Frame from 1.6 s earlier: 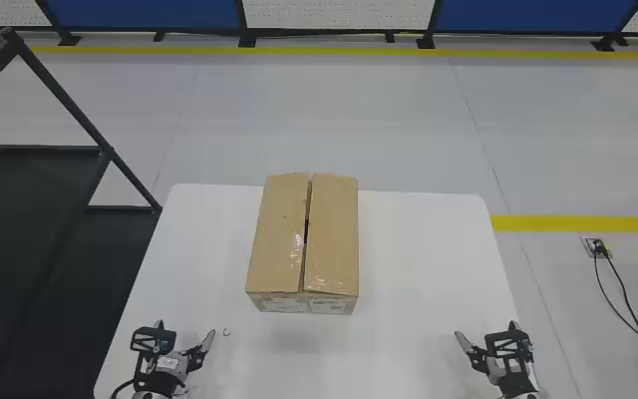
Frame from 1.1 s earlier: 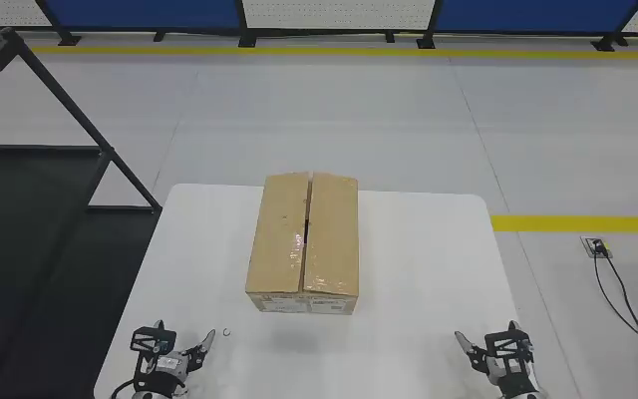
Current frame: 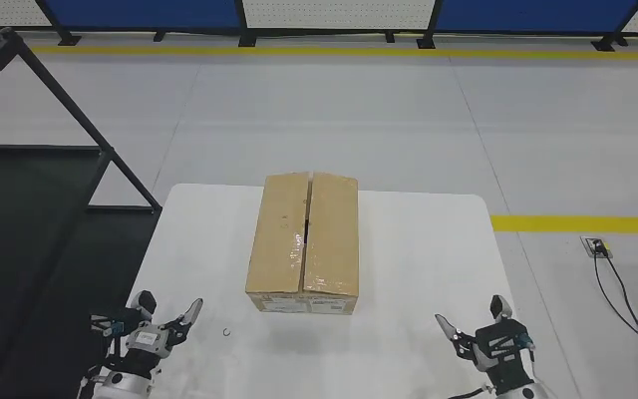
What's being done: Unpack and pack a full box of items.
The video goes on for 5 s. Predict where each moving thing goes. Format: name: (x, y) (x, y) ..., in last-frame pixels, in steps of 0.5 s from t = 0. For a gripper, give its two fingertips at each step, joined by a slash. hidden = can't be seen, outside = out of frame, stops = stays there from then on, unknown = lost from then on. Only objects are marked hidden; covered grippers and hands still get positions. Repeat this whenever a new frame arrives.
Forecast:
brown cardboard box: (305, 245) (305, 245) (306, 245) (310, 246) (314, 247) (314, 247) (314, 246) (314, 245) (311, 245) (302, 253) (297, 266)
clear packing tape strip: (311, 175) (311, 175) (311, 175) (308, 175) (305, 176) (305, 176) (305, 176) (305, 176) (303, 177) (292, 184) (281, 193)
robot's left gripper: (142, 294)/(204, 302) (150, 280)/(213, 285) (190, 271)/(248, 281) (205, 275)/(261, 289) (210, 277)/(266, 293) (186, 276)/(241, 282) (177, 281)/(232, 284) (179, 282)/(234, 285) (175, 281)/(229, 283) (168, 276)/(223, 277) (153, 275)/(208, 270)
robot's right gripper: (432, 319)/(499, 296) (412, 325)/(472, 294) (378, 328)/(433, 289) (369, 328)/(422, 285) (360, 326)/(414, 282) (331, 313)/(382, 267) (330, 294)/(373, 258) (333, 282)/(358, 262) (339, 267)/(340, 267) (340, 275)/(341, 274) (352, 281)/(353, 280)

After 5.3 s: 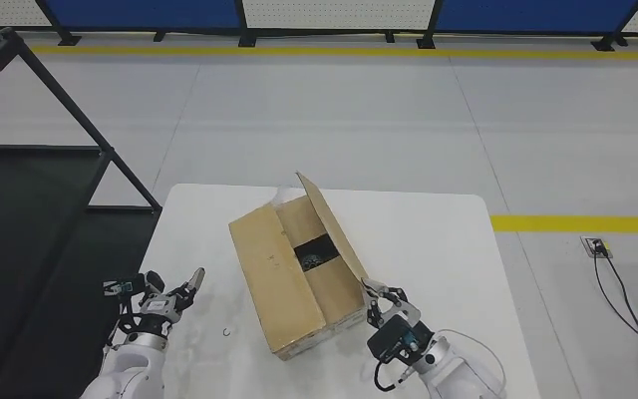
brown cardboard box: (298, 270) (298, 269) (307, 266) (314, 266) (316, 267) (317, 267) (317, 267) (317, 267) (317, 267) (322, 260) (325, 255)
robot's left gripper: (150, 276)/(206, 270) (149, 275)/(204, 268) (147, 273)/(201, 265) (145, 273)/(200, 265) (148, 259)/(204, 256) (162, 246)/(215, 240) (161, 246)/(215, 240) (159, 247)/(213, 241) (158, 246)/(212, 241) (159, 244)/(212, 239) (169, 239)/(221, 237)
robot's right gripper: (357, 279)/(358, 279) (362, 274)/(363, 274) (373, 263)/(374, 262) (380, 258)/(385, 252) (373, 314)/(415, 254) (353, 395)/(399, 322) (334, 377)/(388, 317) (306, 366)/(363, 323) (294, 354)/(349, 319) (311, 335)/(371, 308) (335, 325)/(401, 298)

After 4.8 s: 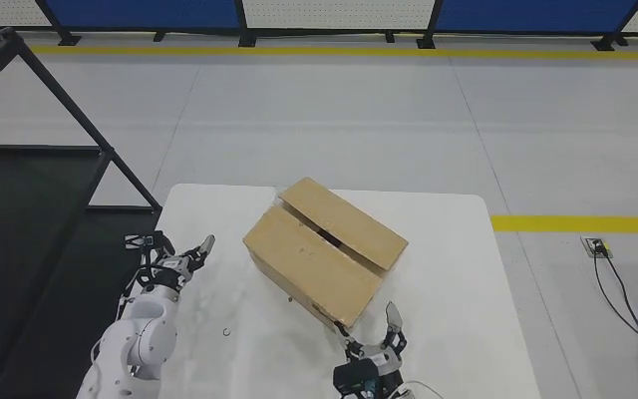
brown cardboard box: (325, 255) (325, 255) (326, 255) (331, 259) (334, 262) (336, 265) (337, 266) (338, 266) (340, 266) stops
clear packing tape strip: (278, 196) (278, 196) (278, 196) (278, 200) (278, 203) (279, 205) stops
robot's left gripper: (163, 241)/(216, 237) (182, 232)/(234, 236) (204, 220)/(253, 232) (214, 227)/(261, 246) (215, 233)/(263, 255) (217, 240)/(266, 263) (218, 244)/(266, 269) (221, 245)/(270, 270) (221, 246)/(269, 272) (225, 250)/(273, 277) (193, 237)/(249, 251)
robot's right gripper: (331, 325)/(394, 302) (340, 365)/(387, 301) (342, 379)/(382, 306) (364, 325)/(407, 285) (404, 293)/(432, 265) (410, 280)/(430, 262) (431, 309)/(432, 278) outside/(388, 340) (374, 383)/(383, 329) (384, 375)/(395, 323) (399, 371)/(406, 318)

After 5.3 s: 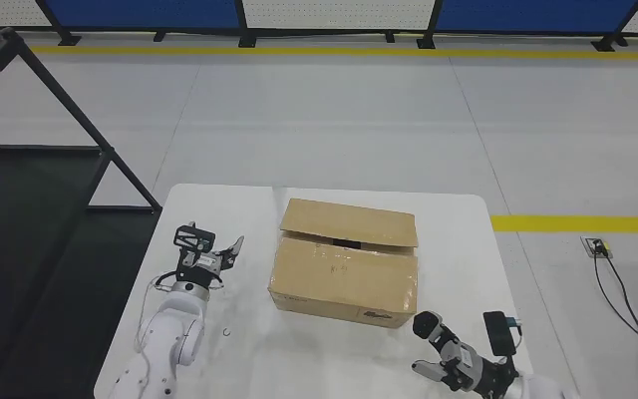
clear packing tape strip: (280, 208) (280, 208) (280, 208) (278, 208) (269, 208) (257, 215) (246, 223) (229, 223) (221, 226) (228, 230) (236, 234)
robot's left gripper: (188, 224)/(246, 239) (200, 212)/(255, 234) (229, 196)/(273, 225) (244, 189)/(285, 219) (228, 181)/(277, 204) (203, 189)/(257, 204) (184, 199)/(241, 210) (160, 206)/(221, 211) (140, 217)/(201, 216) (127, 228)/(188, 223) (142, 232)/(201, 232)
robot's right gripper: (415, 371)/(417, 315) (415, 371)/(417, 315) (421, 382)/(426, 324) (422, 392)/(430, 332) (416, 386)/(426, 328) (413, 381)/(421, 323) (410, 379)/(416, 320) (410, 380)/(415, 320) (410, 381)/(414, 321) (408, 385)/(412, 324) (406, 388)/(410, 326)

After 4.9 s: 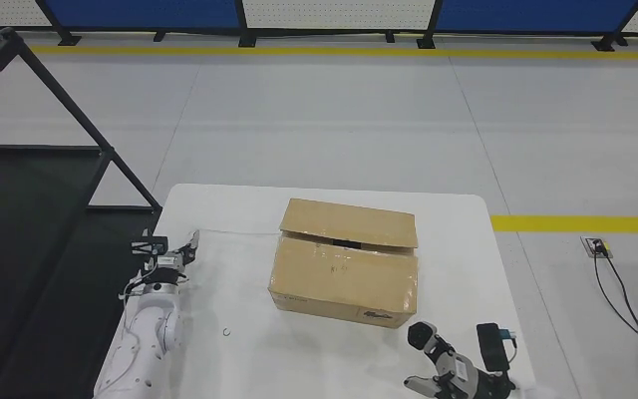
clear packing tape strip: (237, 233) (229, 234) (218, 236) (223, 239) stops
robot's left gripper: (143, 232)/(202, 232) (130, 238)/(189, 232) (107, 252)/(166, 236) (92, 268)/(148, 241) (83, 256)/(140, 226) (146, 236)/(206, 250) (192, 244)/(243, 270) (235, 251)/(279, 289) (236, 254)/(279, 295) (240, 256)/(282, 299) (242, 259)/(283, 305)
robot's right gripper: (407, 388)/(412, 326) (400, 385)/(405, 323) (400, 384)/(404, 322) (399, 382)/(402, 321) (410, 373)/(409, 312) (430, 360)/(421, 303) (440, 350)/(425, 298) (447, 329)/(431, 289) (454, 309)/(436, 277) (453, 301)/(436, 273) (439, 274)/(428, 261)

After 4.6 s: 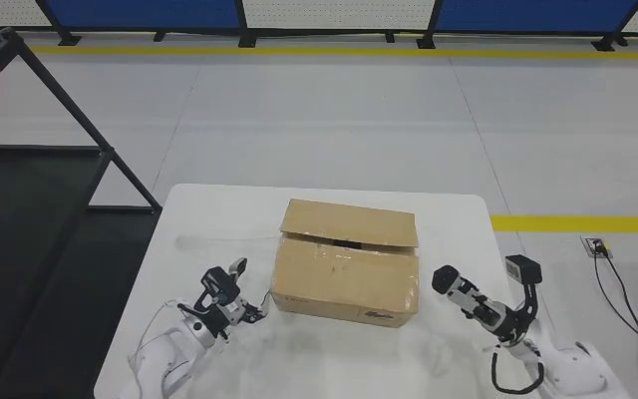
brown cardboard box: (346, 263) (347, 264) (348, 264) (347, 269) (346, 276) (345, 283) stops
robot's left gripper: (241, 257)/(282, 301) (236, 256)/(278, 300) (224, 254)/(269, 292) (224, 249)/(269, 289) (241, 265)/(277, 321) stops
robot's right gripper: (453, 296)/(436, 271) (434, 272)/(425, 260) (441, 276)/(420, 259) (444, 341)/(416, 297) (426, 380)/(412, 333) (431, 361)/(408, 320) (415, 313)/(393, 298) (416, 249)/(399, 266) (402, 227)/(393, 256) (403, 198)/(386, 232) (404, 190)/(377, 223)

